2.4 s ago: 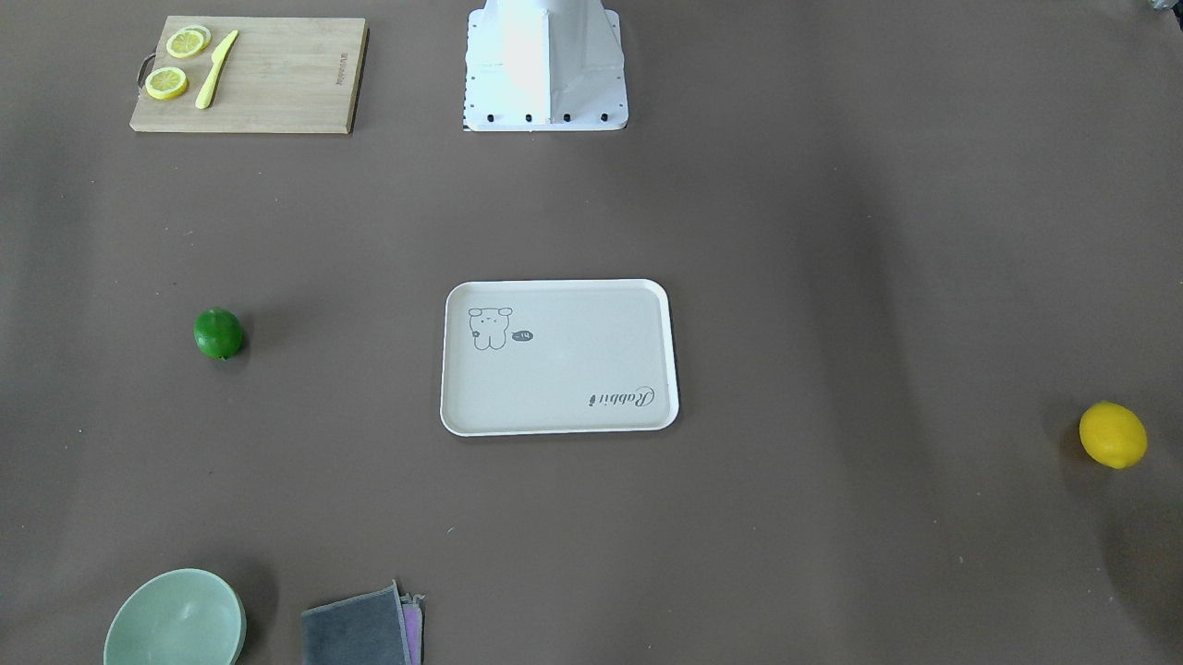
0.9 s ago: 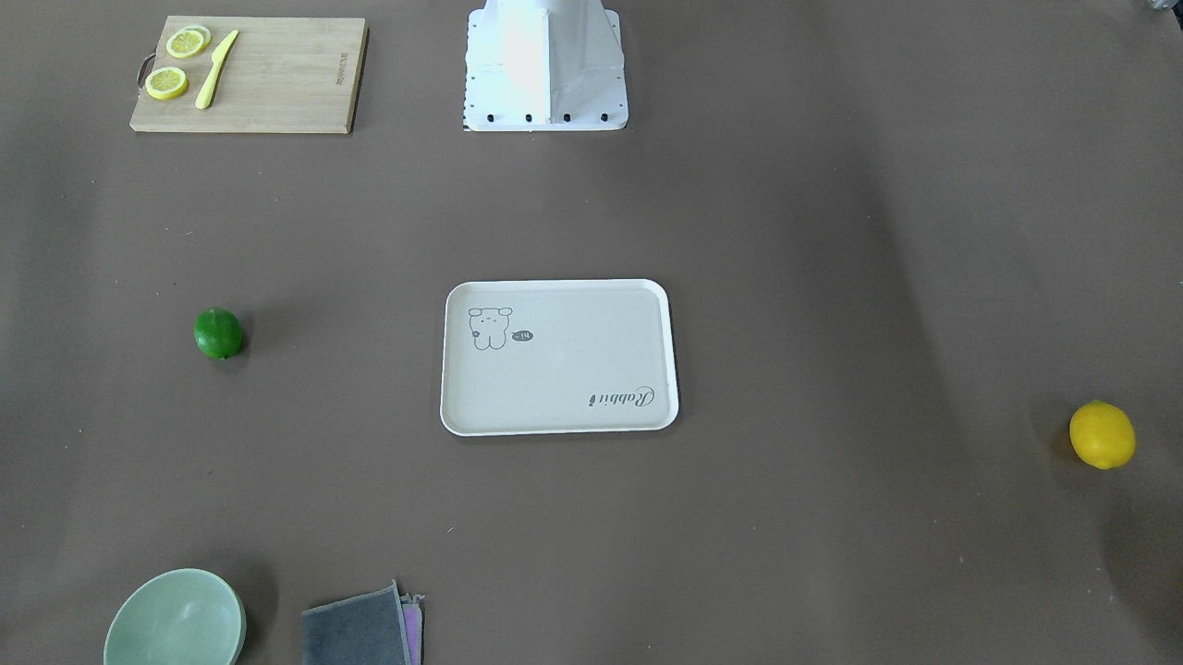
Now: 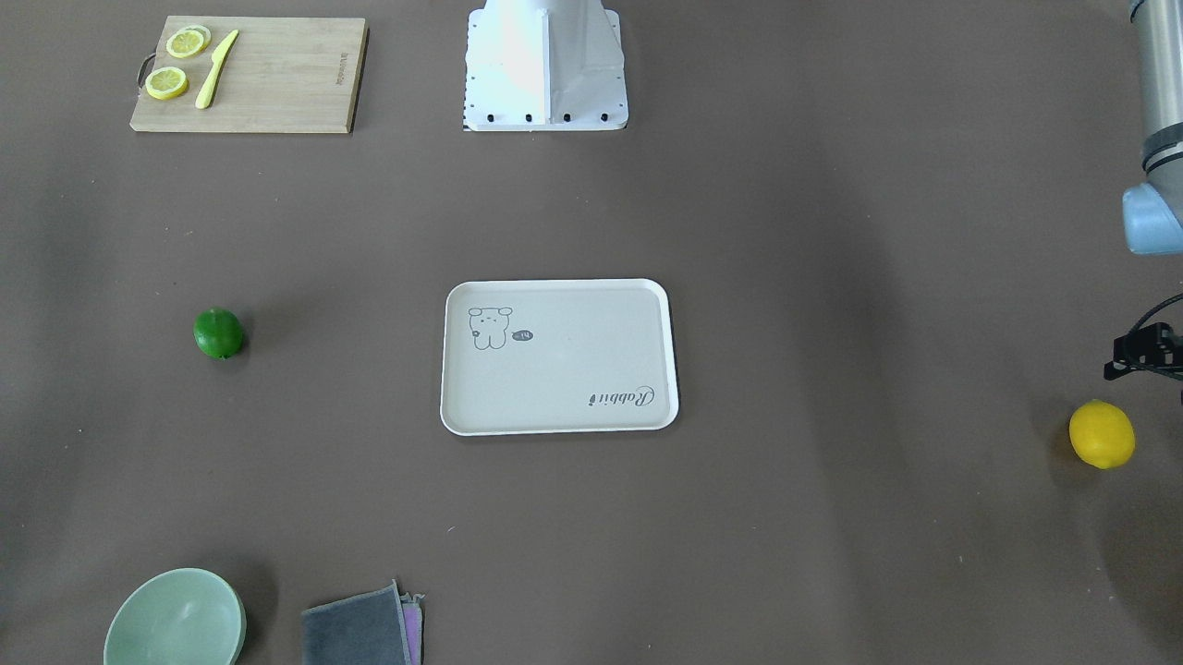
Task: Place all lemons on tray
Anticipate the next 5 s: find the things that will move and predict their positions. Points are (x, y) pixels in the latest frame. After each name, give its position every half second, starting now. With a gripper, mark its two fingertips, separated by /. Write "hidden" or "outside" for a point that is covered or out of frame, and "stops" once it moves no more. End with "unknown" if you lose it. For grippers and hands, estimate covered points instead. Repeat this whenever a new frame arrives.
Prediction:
yellow lemon: (1102, 434) (1102, 434) (1102, 434) (1102, 434) (1102, 434) (1097, 434) (1061, 430) (1025, 425) (933, 405) (761, 362) (686, 350)
robot's left gripper: outside/(1113, 372) (1175, 415)/(1103, 390) (1178, 427)/(1104, 405) (1175, 433)/(1102, 413) (1155, 437)/(1084, 419) (1140, 435)/(1071, 418) (1103, 435)/(1049, 424) (1070, 435)/(1024, 428) (950, 401)/(910, 402) (771, 352)/(734, 358) (632, 328)/(592, 336)
robot's right gripper: outside outside outside outside outside outside outside outside outside (9, 307)/outside (23, 310)/outside

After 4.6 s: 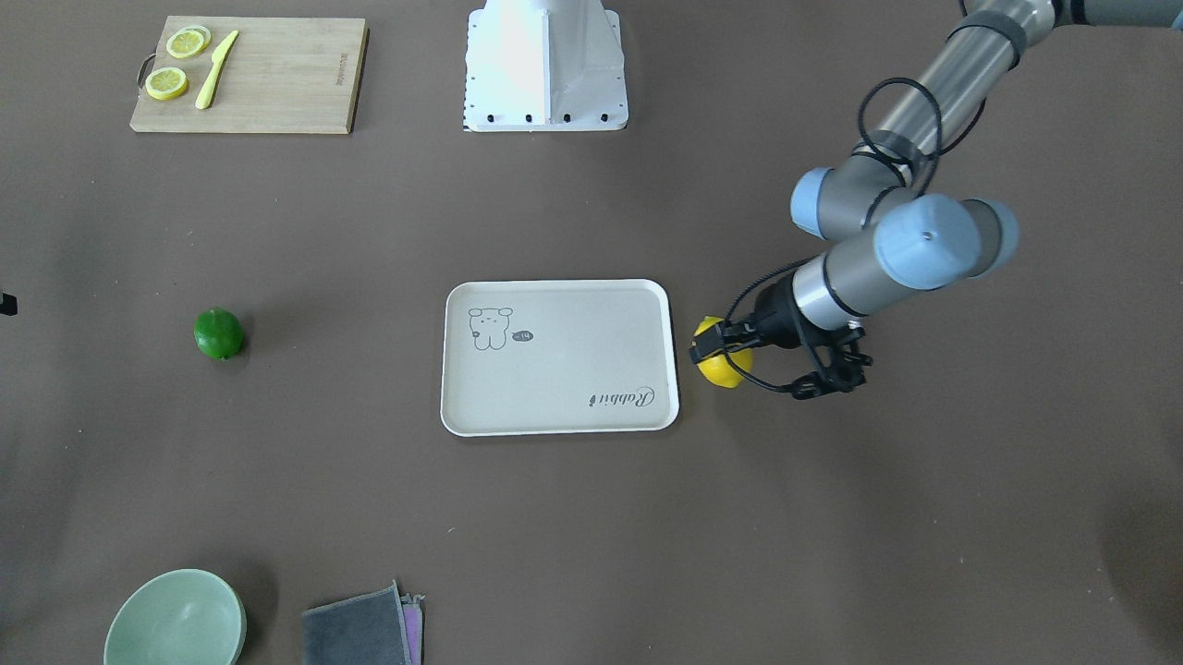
yellow lemon: (723, 353) (676, 349) (629, 345) (606, 342) stops
green lime: (218, 334) (218, 334) (218, 334) (218, 334) (218, 334) (218, 334) (224, 334) (241, 334) (272, 336) (376, 344) (426, 353)
robot's left gripper: (728, 346)/(691, 353) (632, 324)/(584, 334) (662, 335)/(611, 346) (832, 384)/(782, 393) (974, 406)/(918, 405) (1002, 412)/(943, 409) stops
robot's right gripper: (15, 308)/outside (23, 310)/outside (46, 320)/outside (137, 310)/(64, 321) (229, 303)/(156, 311) (240, 315)/(175, 339) (238, 314)/(182, 337) (244, 318)/(208, 332) (291, 320)/(254, 332) (406, 329)/(369, 335) (501, 340)/(461, 343)

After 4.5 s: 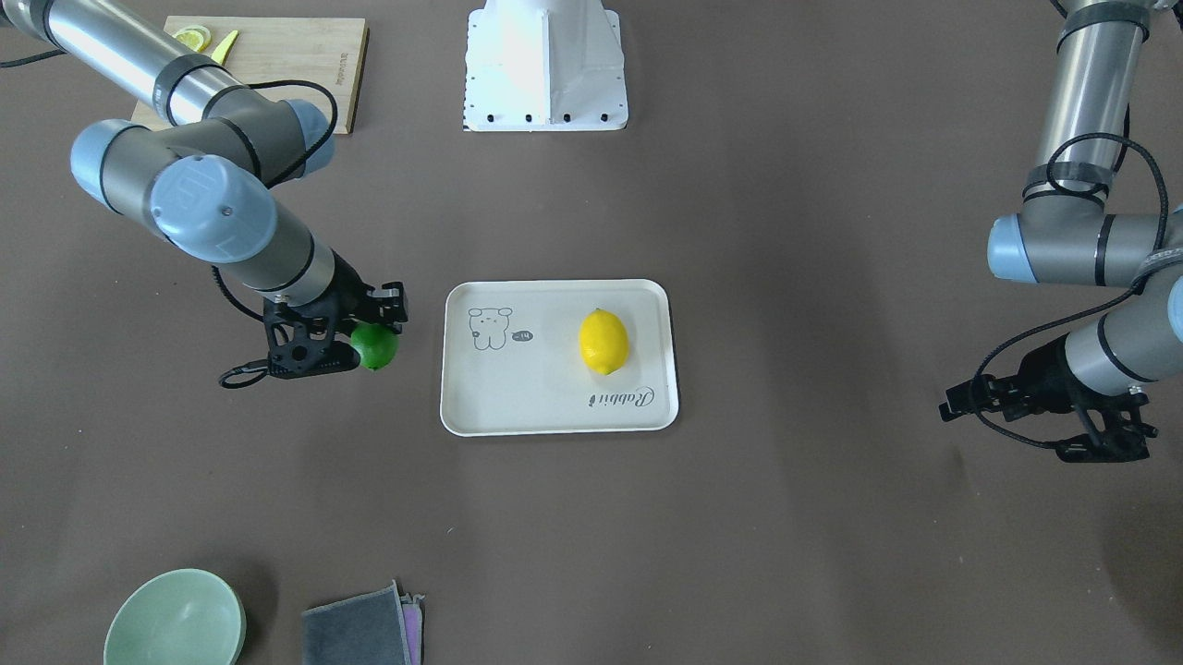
green lime: (373, 344) (424, 353) (474, 362) stops
robot's left gripper: (1002, 413)/(944, 411) (1002, 413)/(943, 411) (1001, 413)/(943, 411) (1002, 414)/(943, 412) (1061, 420)/(1002, 418) outside/(1144, 397) outside outside outside outside outside
robot's right gripper: (399, 328)/(362, 334) (499, 340)/(459, 343) (524, 342)/(457, 346) (512, 346)/(444, 349) (384, 361)/(313, 366) (181, 359)/(106, 371) (18, 295)/outside outside outside stops

